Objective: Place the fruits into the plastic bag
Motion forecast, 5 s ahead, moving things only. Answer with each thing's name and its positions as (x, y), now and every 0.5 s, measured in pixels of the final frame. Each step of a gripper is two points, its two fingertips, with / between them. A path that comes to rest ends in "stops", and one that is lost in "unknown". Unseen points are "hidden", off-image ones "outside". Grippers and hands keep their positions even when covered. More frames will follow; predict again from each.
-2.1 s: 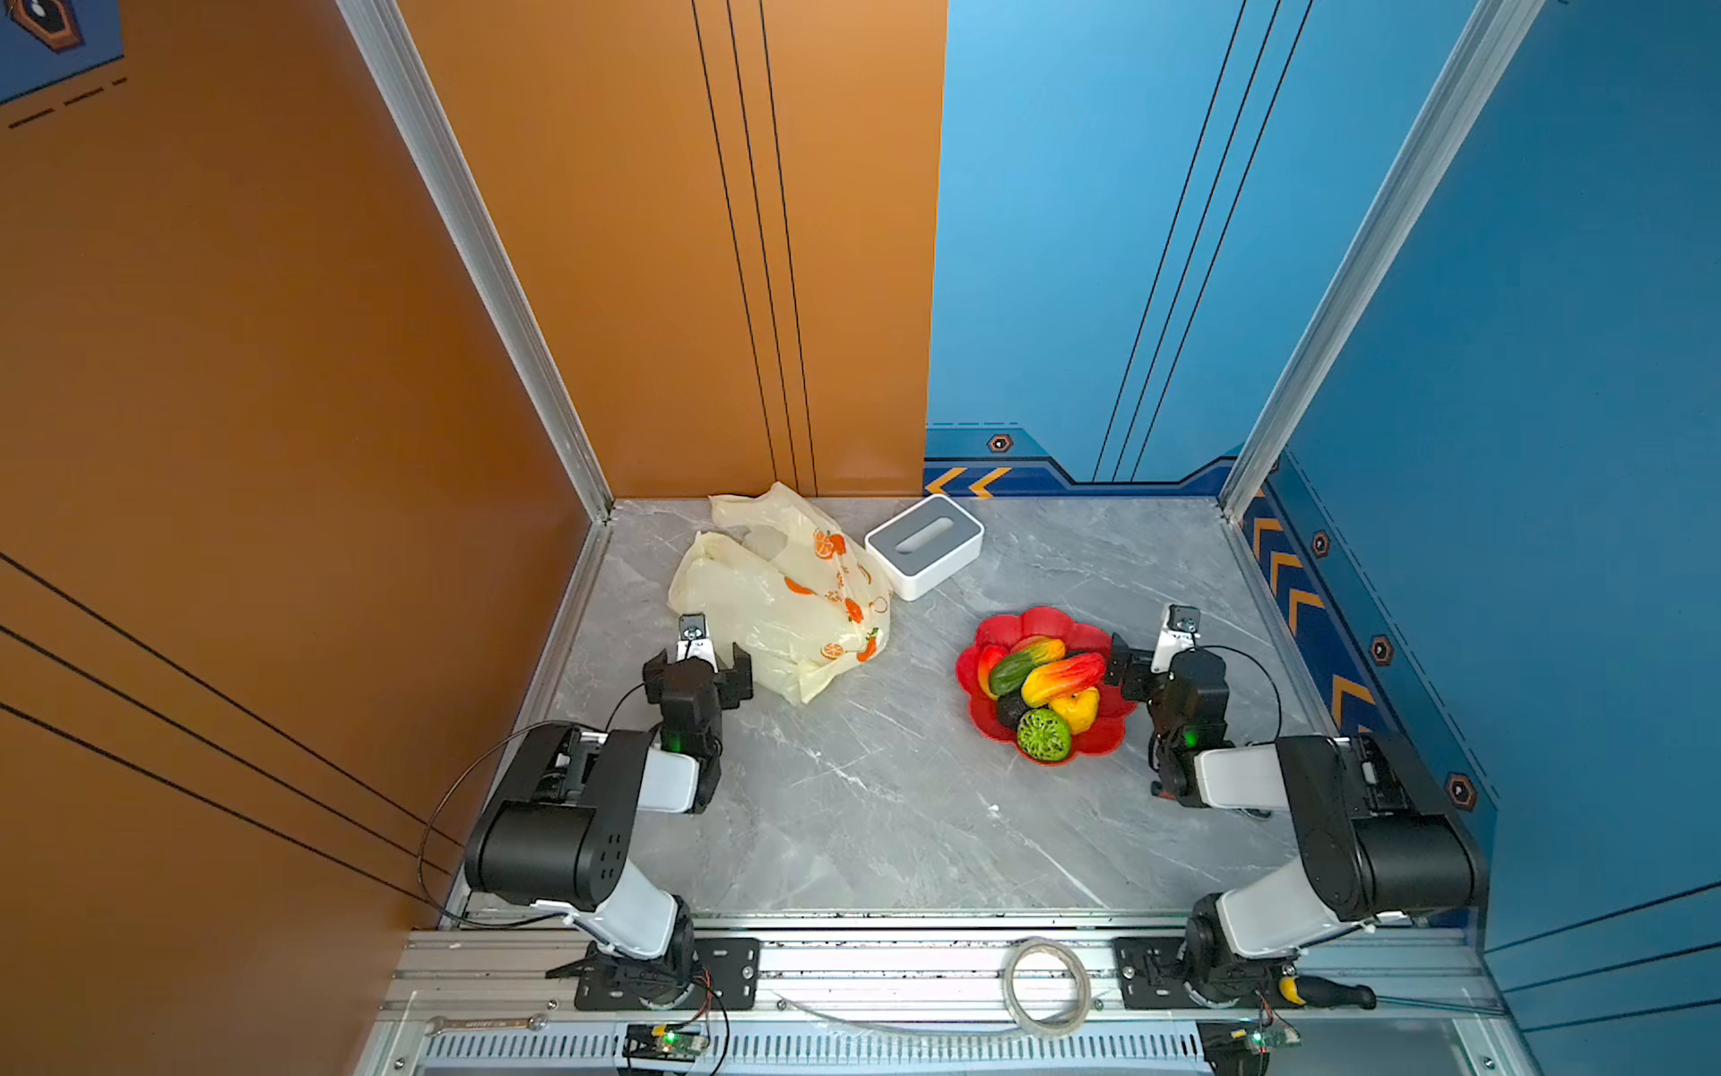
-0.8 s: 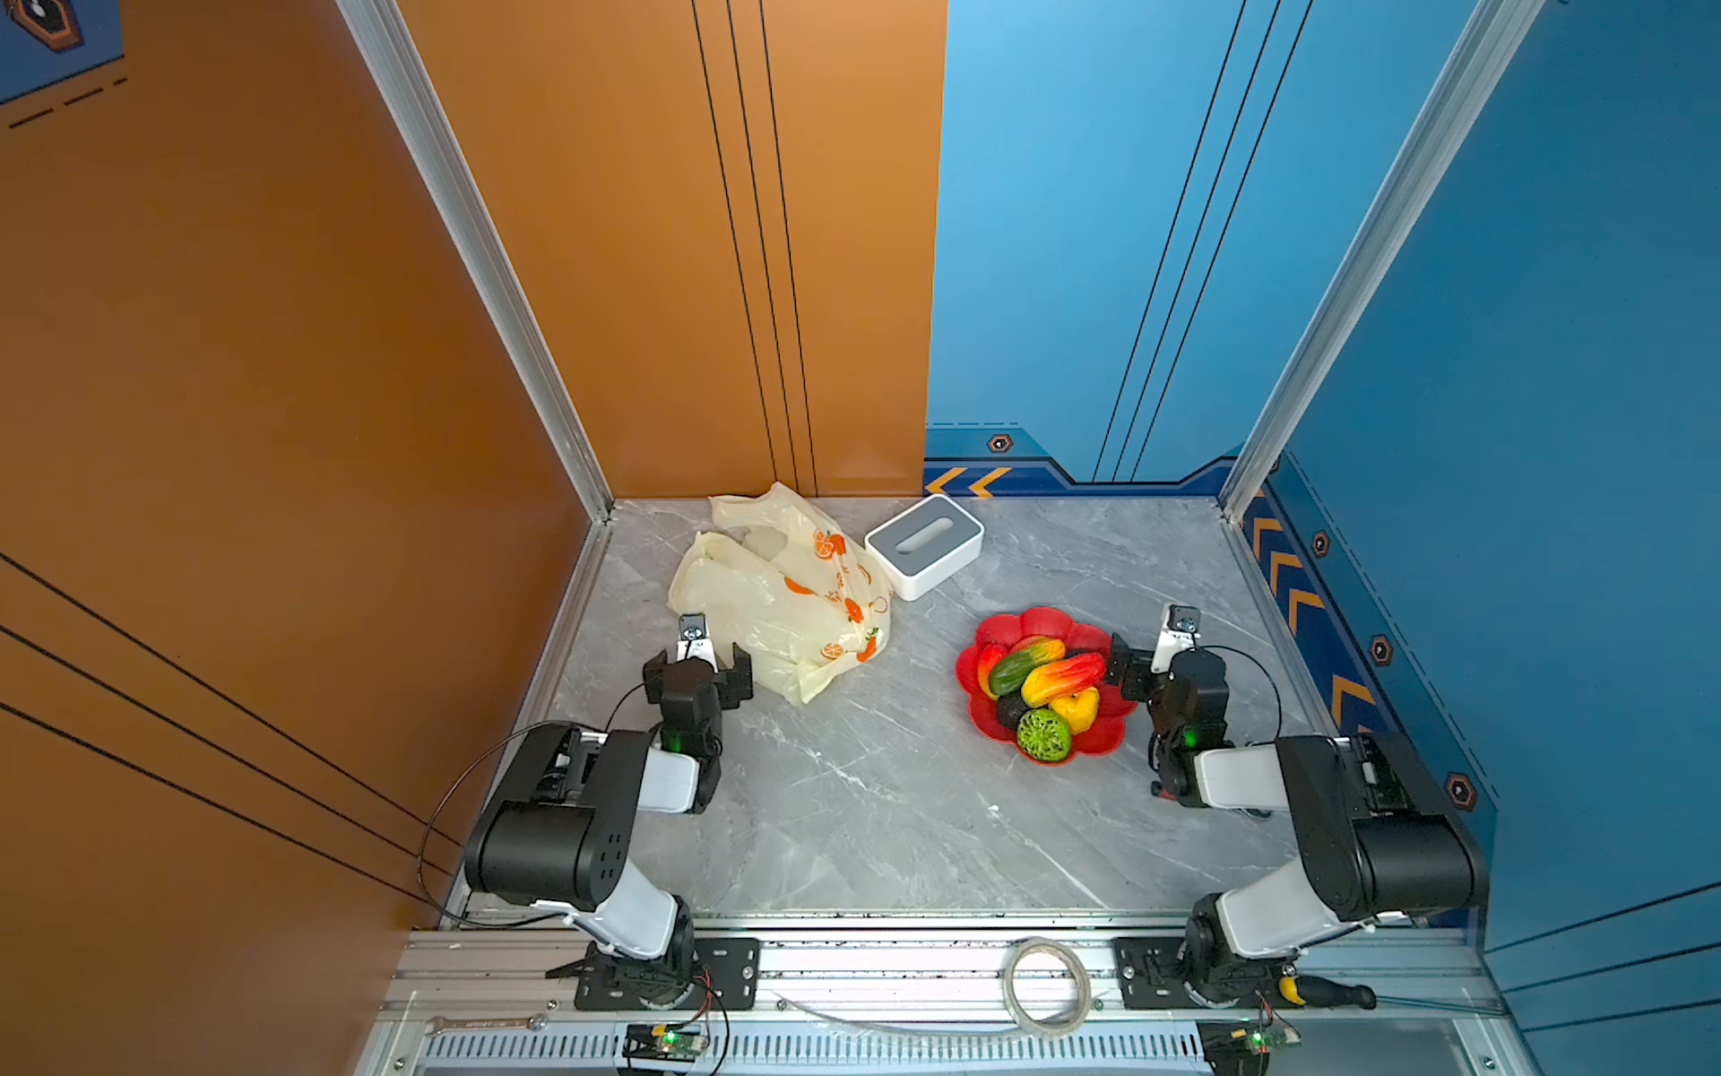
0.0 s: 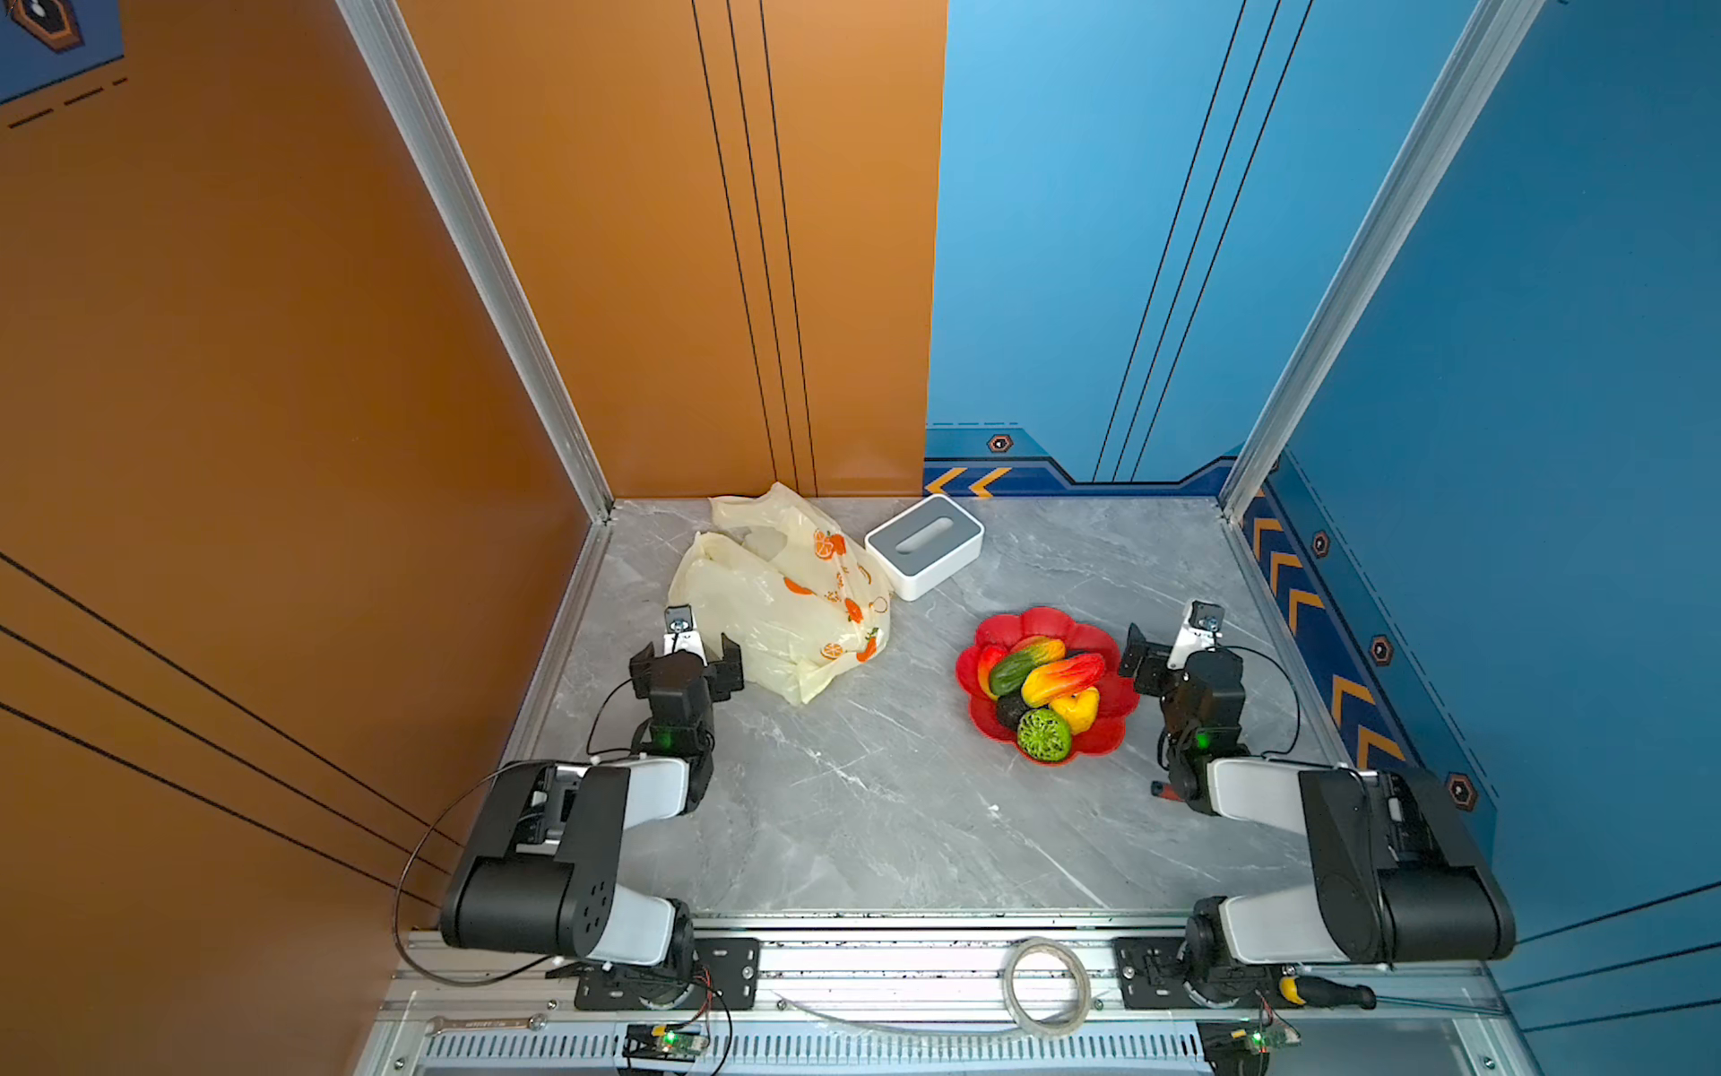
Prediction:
plastic bag with orange print: (783, 592) (783, 592) (783, 592) (783, 592) (783, 592) (783, 592) (784, 592) (788, 591) (785, 588) (783, 562) (811, 483)
robot's left gripper: (655, 644)/(722, 636) (606, 634)/(673, 601) (637, 696)/(698, 653) (674, 708)/(728, 663) (670, 674)/(714, 616) (682, 633)/(713, 576) (687, 601)/(715, 547) (698, 596)/(717, 560) (706, 581)/(707, 580) (699, 512)/(700, 511) (854, 404)/(856, 404)
robot's right gripper: (1136, 629)/(1205, 642) (1173, 594)/(1244, 618) (1180, 588)/(1242, 621) (1125, 651)/(1171, 682) (1080, 631)/(1124, 662) (1059, 618)/(1103, 647) (997, 612)/(1039, 638) (953, 597)/(995, 621) (930, 604)/(973, 625) (924, 597)/(968, 618) (991, 564)/(1033, 585)

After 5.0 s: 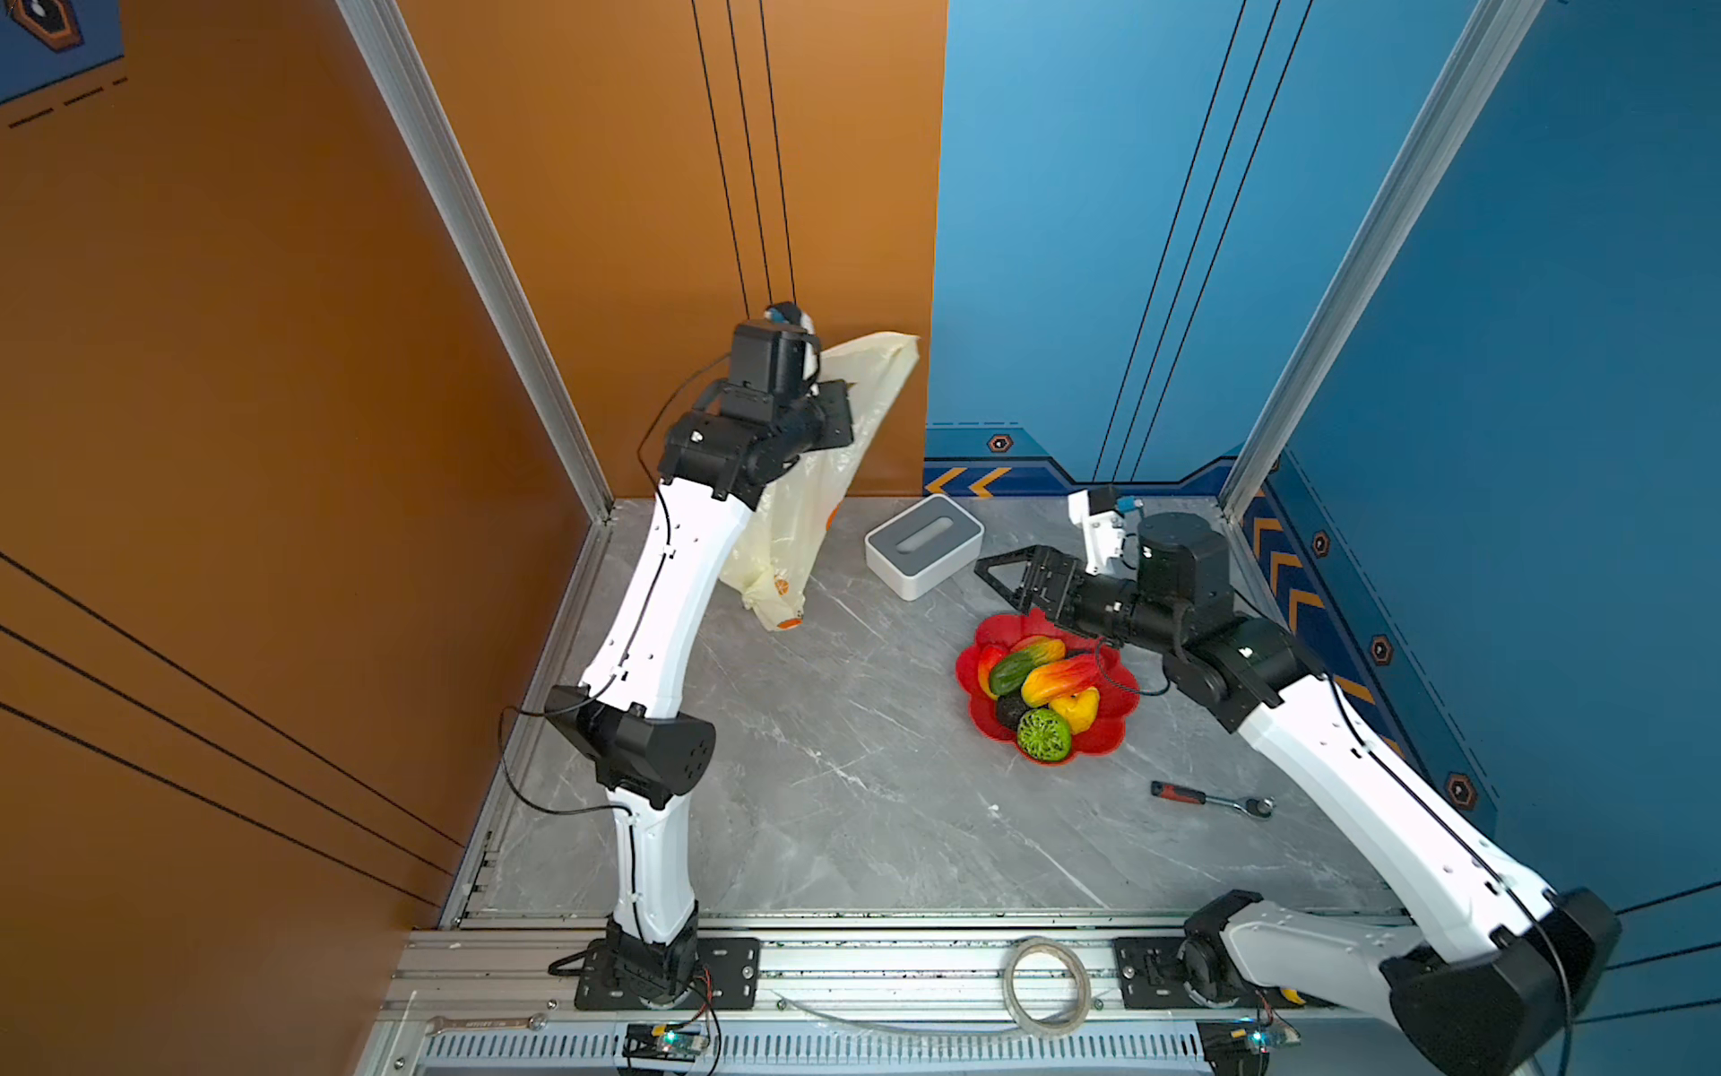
plastic bag with orange print: (804, 476) (912, 576) (871, 648) (872, 650) (874, 651) (871, 648) (893, 627) (890, 621) (887, 636) (874, 643) (873, 638)
robot's left gripper: (835, 404)/(837, 404) (938, 506)/(939, 507) (875, 566)/(876, 567) (881, 577)/(883, 578) (880, 578)/(881, 579) (835, 573)/(836, 574) (761, 573)/(803, 573) (744, 549)/(800, 535) (792, 508)/(874, 529) (775, 502)/(849, 519) (797, 516)/(805, 518)
robot's right gripper: (981, 567)/(1023, 587) (1096, 559)/(1134, 585) (1046, 575)/(1089, 591) (1025, 641)/(1086, 649) (1020, 619)/(1065, 630) (1041, 610)/(1043, 610) (1050, 583)/(1051, 584) (1018, 588)/(1020, 588) (988, 600)/(990, 600) (977, 609)/(978, 609) (977, 611)/(979, 611)

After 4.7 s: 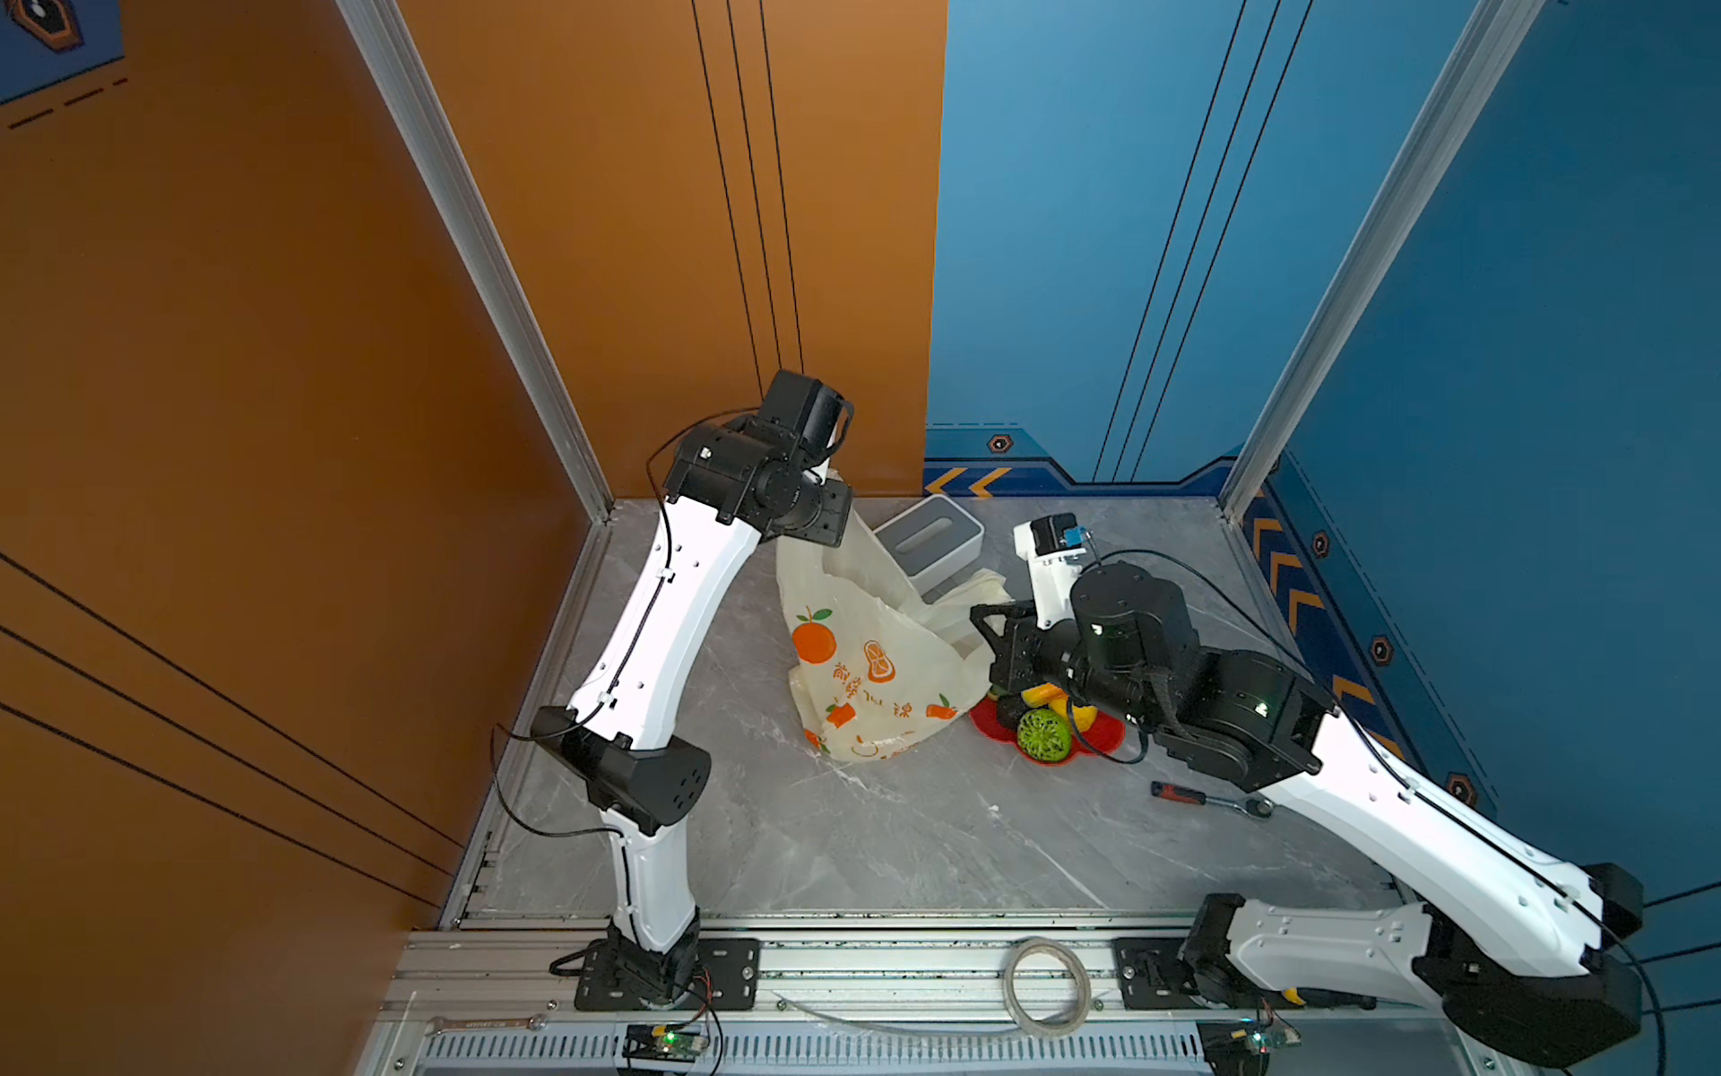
plastic bag with orange print: (874, 640) (872, 636) (866, 635) (862, 648) (858, 654) (860, 649) (871, 631) (875, 592) (876, 548) (912, 436) (906, 515)
robot's left gripper: (787, 506)/(835, 517) (792, 515)/(794, 515) (773, 532)/(775, 532) (731, 638)/(772, 638) (717, 563)/(786, 563) (750, 525)/(773, 527) (767, 543)/(768, 543) (757, 610)/(759, 610) (754, 524)/(756, 523) (814, 395)/(816, 395) (784, 645)/(786, 646)
robot's right gripper: (975, 612)/(977, 612) (977, 611)/(979, 611) (980, 609)/(982, 608) (980, 613)/(982, 612) (964, 627)/(965, 626) (963, 627)/(965, 627) (977, 596)/(979, 596) (1026, 603)/(1028, 603) (1003, 497)/(1005, 498) (1047, 324)/(1049, 324) (985, 658)/(987, 658)

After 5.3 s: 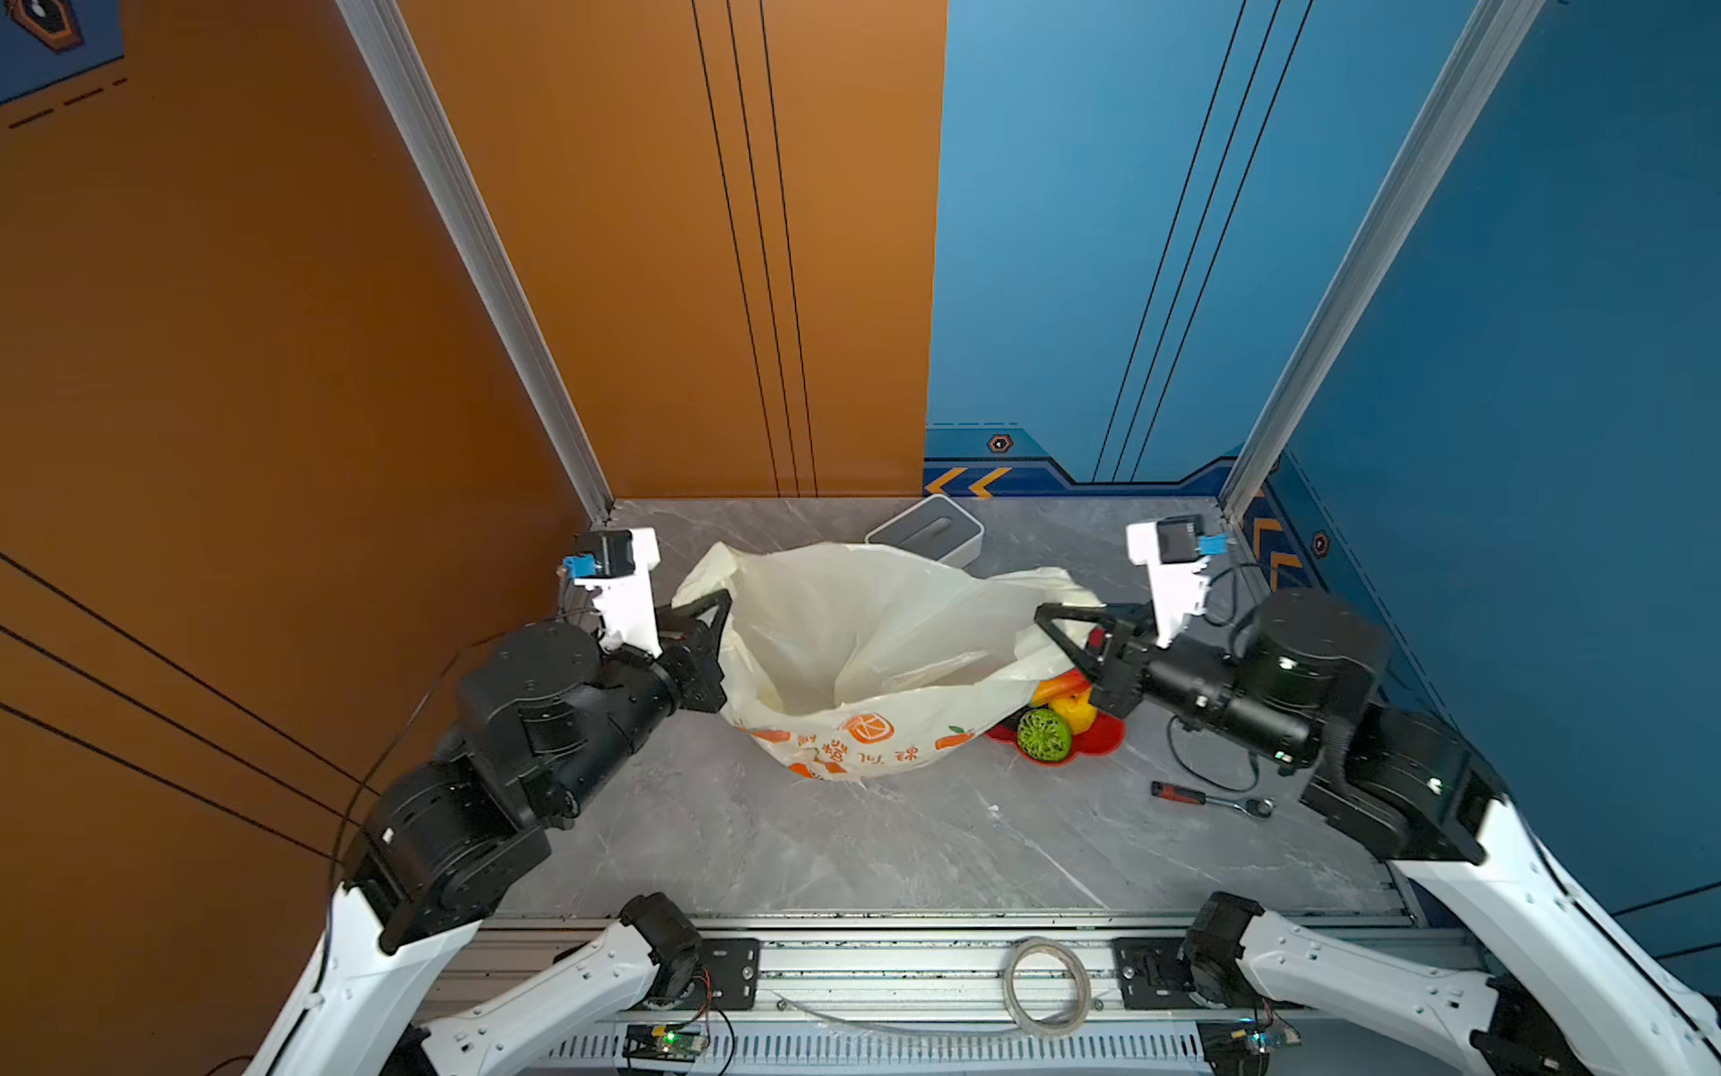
plastic bag with orange print: (877, 656) (863, 656) (916, 414) (916, 358) (846, 577) (782, 606) (744, 652) (781, 698) (817, 713) stops
robot's left gripper: (733, 597)/(735, 597) (766, 511)/(767, 511) (823, 397)/(825, 396) (820, 438)/(821, 439) (783, 611)/(784, 612) (694, 546)/(696, 547) (740, 493)/(742, 493) (852, 569)/(853, 569) (901, 581)/(902, 582) stops
robot's right gripper: (1032, 613)/(1033, 613) (1008, 527)/(1010, 528) (971, 332)/(973, 332) (1041, 407)/(1043, 406) (991, 611)/(992, 610) (930, 609)/(931, 607) (831, 704)/(832, 703) (946, 728)/(948, 728) (967, 737)/(968, 738) (933, 764)/(971, 774) (989, 763)/(1041, 771)

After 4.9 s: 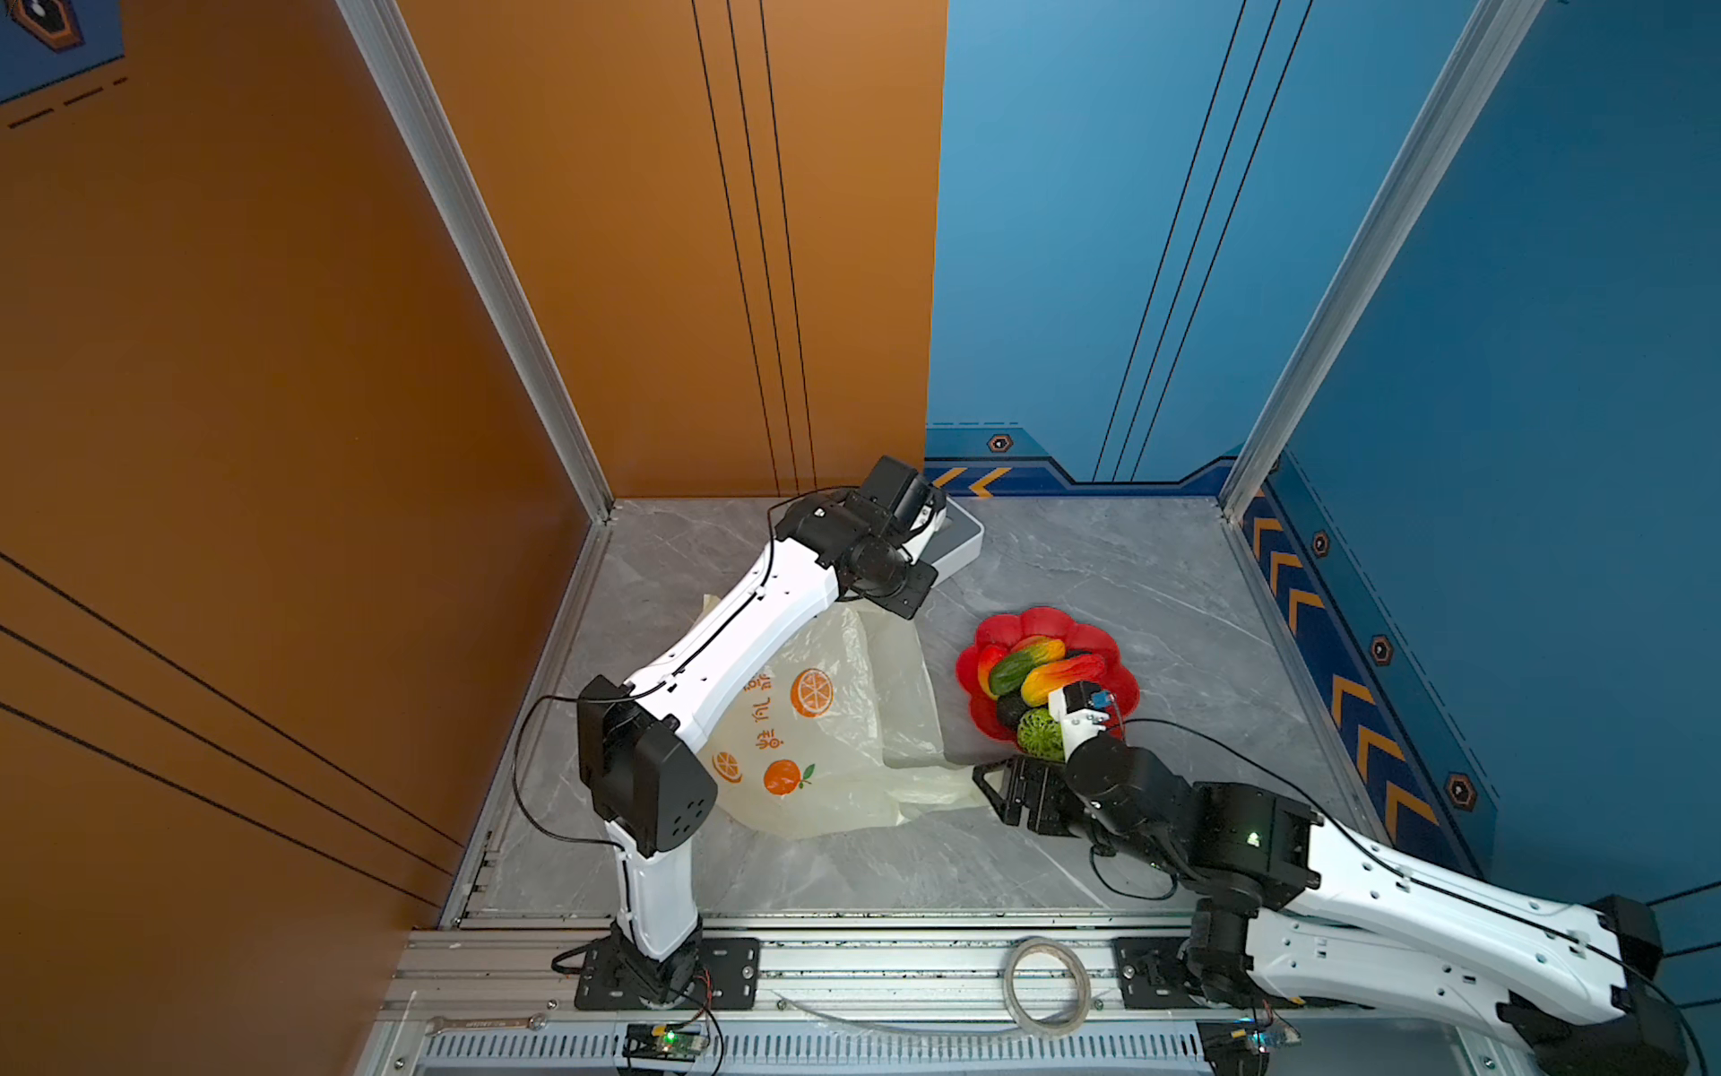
plastic bag with orange print: (820, 718) (820, 716) (826, 693) (831, 670) (890, 616) (857, 636) (850, 639) (850, 638) (809, 651) stops
robot's left gripper: (908, 588)/(909, 588) (908, 594)/(909, 594) (908, 590)/(909, 591) (881, 511)/(883, 512) (803, 628)/(805, 628) (819, 685)/(821, 686) (818, 686)/(820, 686) (806, 698)/(807, 698) (837, 734)/(839, 734) (828, 717)/(829, 717) (881, 725)/(883, 725)
robot's right gripper: (979, 774)/(1031, 781) (932, 740)/(980, 741) (843, 741)/(885, 728) (828, 755)/(869, 719) (880, 735)/(909, 682) (884, 797)/(927, 745) (942, 755)/(1006, 730) (976, 682)/(981, 681) (933, 615)/(934, 614) (964, 596)/(1001, 591) (1003, 567)/(1064, 574)

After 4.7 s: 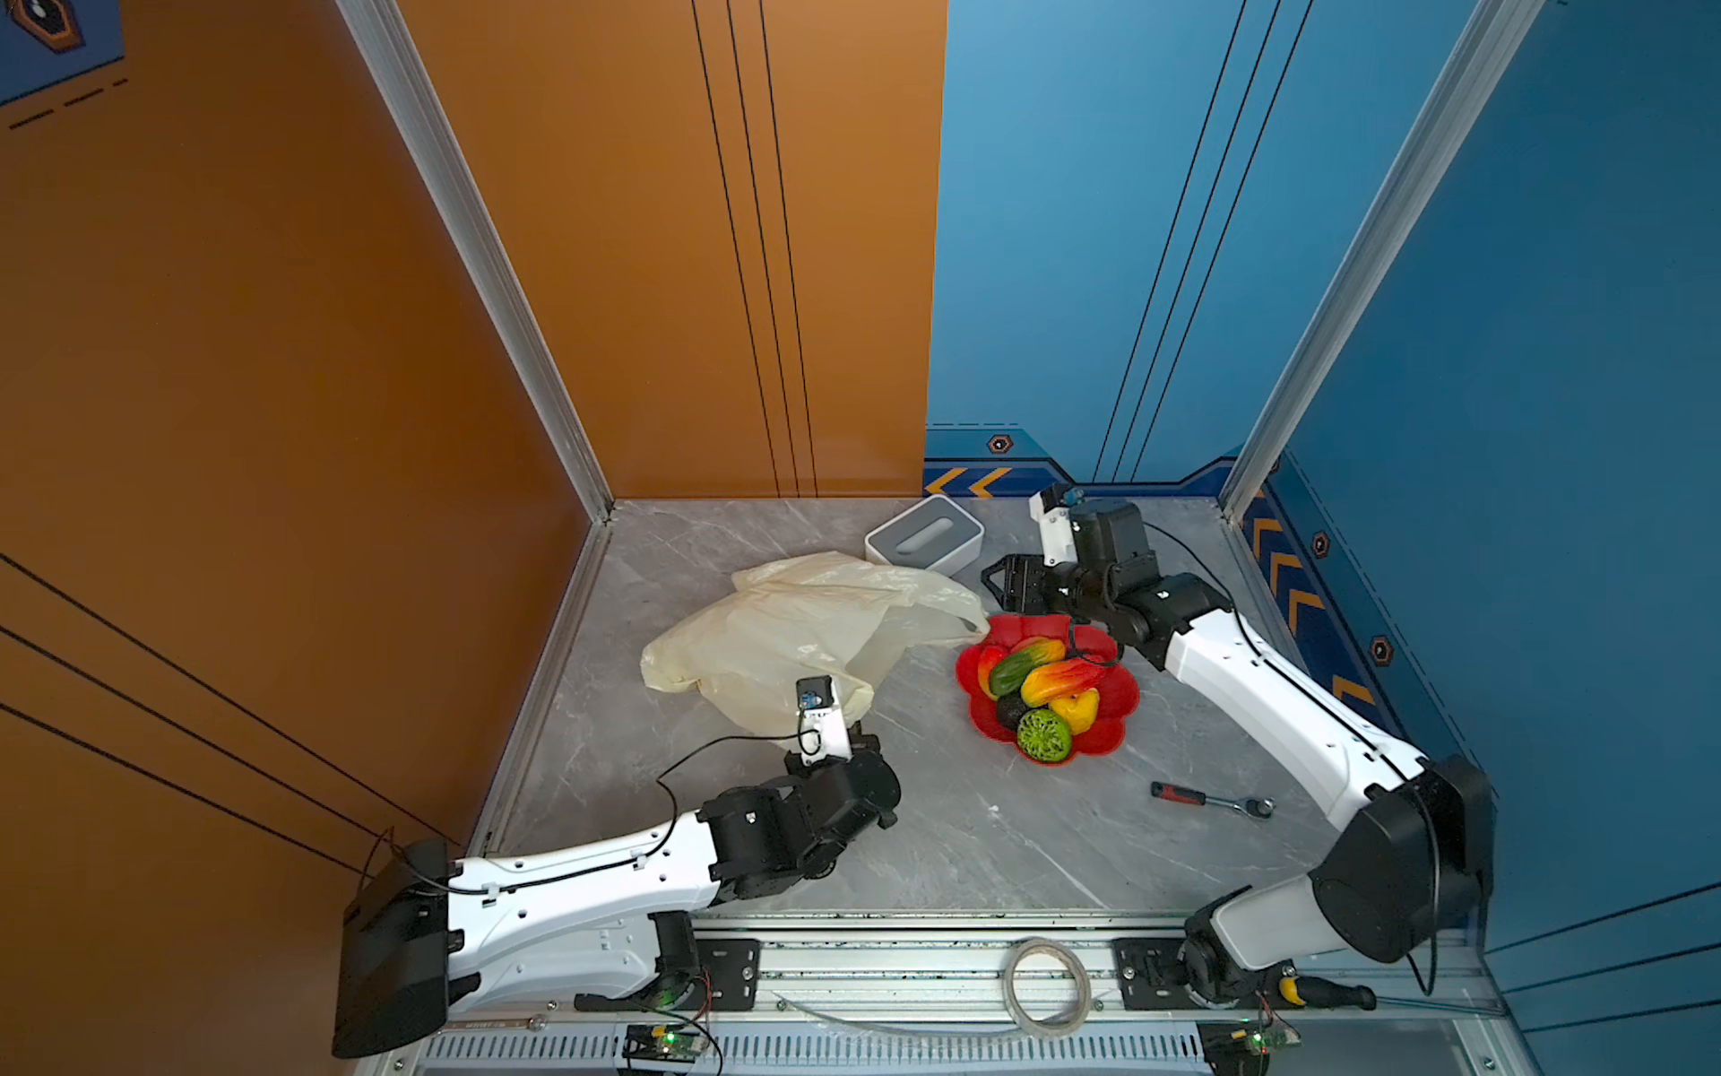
robot's left gripper: (858, 723)/(859, 722) (892, 721)/(893, 721) (903, 721)/(904, 721) (895, 723)/(897, 722) stops
robot's right gripper: (985, 576)/(1024, 576) (1042, 590)/(1107, 601) (1049, 714)/(1126, 720) (1027, 733)/(1102, 735) (1010, 734)/(1080, 735) (1011, 733)/(1074, 732) (1018, 727)/(1071, 728) stops

